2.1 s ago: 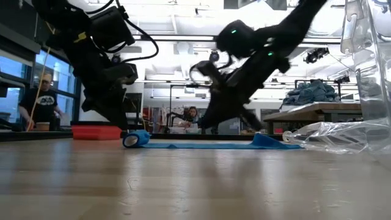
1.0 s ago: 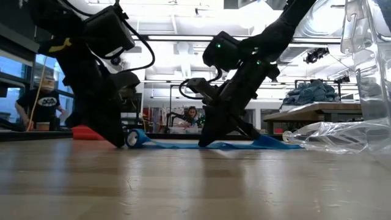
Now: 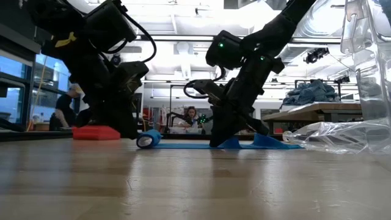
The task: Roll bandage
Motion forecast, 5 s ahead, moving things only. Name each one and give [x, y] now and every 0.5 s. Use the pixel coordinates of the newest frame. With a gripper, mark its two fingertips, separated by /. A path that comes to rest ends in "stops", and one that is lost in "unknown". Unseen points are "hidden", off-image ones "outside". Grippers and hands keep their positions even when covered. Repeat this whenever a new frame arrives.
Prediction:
robot's left gripper: [136, 139]/[136, 139] [142, 142]/[142, 142] [155, 131]/[155, 131] [174, 134]/[174, 134] [170, 108]/[170, 108] [145, 120]/[145, 120] [154, 145]/[154, 145] [158, 140]/[158, 140] [147, 148]/[147, 148] [158, 147]/[158, 147] [170, 152]/[170, 152]
robot's right gripper: [211, 147]/[211, 147] [211, 147]/[211, 147] [211, 147]/[211, 147] [210, 146]/[210, 146] [214, 143]/[214, 143] [197, 118]/[197, 118] [180, 114]/[180, 114] [168, 116]/[168, 116] [171, 128]/[171, 128] [170, 130]/[170, 130] [171, 133]/[171, 133]

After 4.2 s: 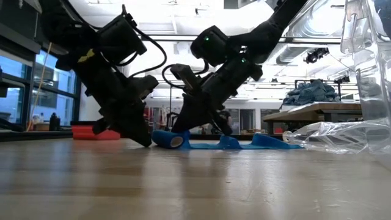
robot's left gripper: [150, 146]/[150, 146] [161, 151]/[161, 151] [172, 153]/[172, 153] [165, 142]/[165, 142] [160, 147]/[160, 147] [167, 148]/[167, 148] [175, 148]/[175, 148] [177, 147]/[177, 147] [176, 139]/[176, 139] [153, 128]/[153, 128] [157, 123]/[157, 123]
robot's right gripper: [171, 131]/[171, 131] [170, 132]/[170, 132] [171, 133]/[171, 133] [170, 110]/[170, 110] [180, 131]/[180, 131] [176, 130]/[176, 130] [175, 130]/[175, 130] [177, 145]/[177, 145] [180, 120]/[180, 120] [222, 128]/[222, 128] [258, 157]/[258, 157]

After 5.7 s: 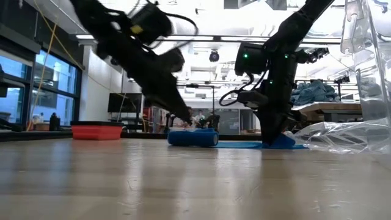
blue bandage: [226, 142] [226, 142] [224, 142] [230, 141] [233, 141] [233, 141] [233, 141] [235, 142] [238, 142] stops
robot's left gripper: [188, 117]/[188, 117] [201, 135]/[201, 135] [198, 135]/[198, 135] [172, 152]/[172, 152] [176, 117]/[176, 117] [174, 139]/[184, 134] [189, 133]/[201, 123] [188, 136]/[200, 127] [186, 137]/[197, 128] [183, 125]/[195, 116] [179, 139]/[191, 130]
robot's right gripper: [267, 151]/[267, 151] [266, 151]/[266, 151] [265, 151]/[265, 151] [285, 151]/[285, 151] [278, 142]/[278, 142] [275, 141]/[275, 141] [271, 140]/[271, 140] [268, 140]/[268, 140] [272, 141]/[272, 141] stops

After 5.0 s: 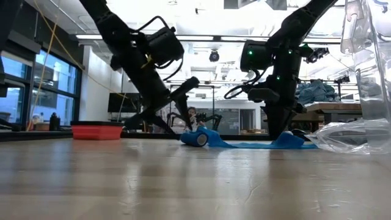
blue bandage: [239, 142] [240, 142] [239, 142] [202, 141] [182, 141] [178, 140] [178, 141] [183, 144] [186, 144] [188, 144] [194, 144]
robot's left gripper: [179, 139]/[191, 130] [189, 148]/[200, 138] [192, 143]/[193, 143] [147, 132]/[148, 132] [130, 135]/[131, 134] [111, 136]/[116, 136] [114, 136]/[123, 136] [113, 126]/[125, 125] [104, 126]/[117, 126] [102, 140]/[116, 141] [122, 141]/[137, 139]
robot's right gripper: [272, 140]/[272, 140] [272, 140]/[272, 140] [275, 141]/[275, 141] [262, 138]/[262, 138] [263, 144]/[263, 144] [267, 151]/[267, 151] [267, 152]/[267, 152] [268, 152]/[268, 152] [276, 154]/[276, 154] stops

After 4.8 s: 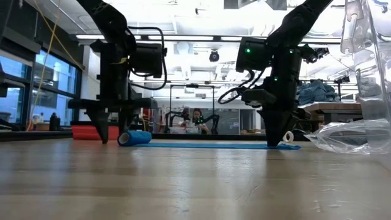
blue bandage: [188, 144] [203, 144] [211, 144] [211, 144] [210, 144] [215, 144] [224, 144] [231, 144] [235, 144] [238, 144] [249, 144]
robot's left gripper: [107, 144]/[122, 145] [140, 138]/[154, 134] [153, 135]/[168, 129] [136, 138]/[151, 135] [133, 149]/[148, 147] [145, 144]/[161, 140] [181, 127]/[181, 127] [189, 105]/[189, 105] [166, 135]/[166, 135] [185, 149]/[185, 149] [214, 125]/[214, 125]
robot's right gripper: [274, 153]/[274, 153] [274, 153]/[274, 153] [285, 154]/[285, 154] [288, 155]/[288, 155] [288, 155]/[288, 155] [287, 155]/[287, 155] [285, 155]/[285, 155] [286, 153]/[286, 153] [285, 151]/[285, 151] stops

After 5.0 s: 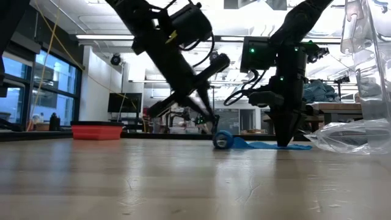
blue bandage: [249, 144] [251, 144] [251, 144] [253, 144] [259, 143] [268, 143] [270, 143] [259, 141] [236, 138] [233, 138] [233, 138]
robot's left gripper: [214, 125]/[214, 125] [220, 115]/[220, 115] [200, 130]/[200, 130] [208, 148]/[208, 148] [240, 122]/[240, 122] [252, 73]/[252, 73] [175, 48]/[175, 48] [132, 28]/[132, 28] [128, 32]/[128, 32] [131, 34]/[131, 34] [150, 56]/[150, 56]
robot's right gripper: [282, 150]/[282, 150] [294, 143]/[294, 143] [295, 123]/[295, 123] [318, 135]/[318, 135] [315, 126]/[315, 126] [312, 108]/[312, 108] [277, 128]/[277, 128] [255, 142]/[255, 142] [222, 138]/[222, 138] [241, 139]/[241, 139] [265, 142]/[265, 142]

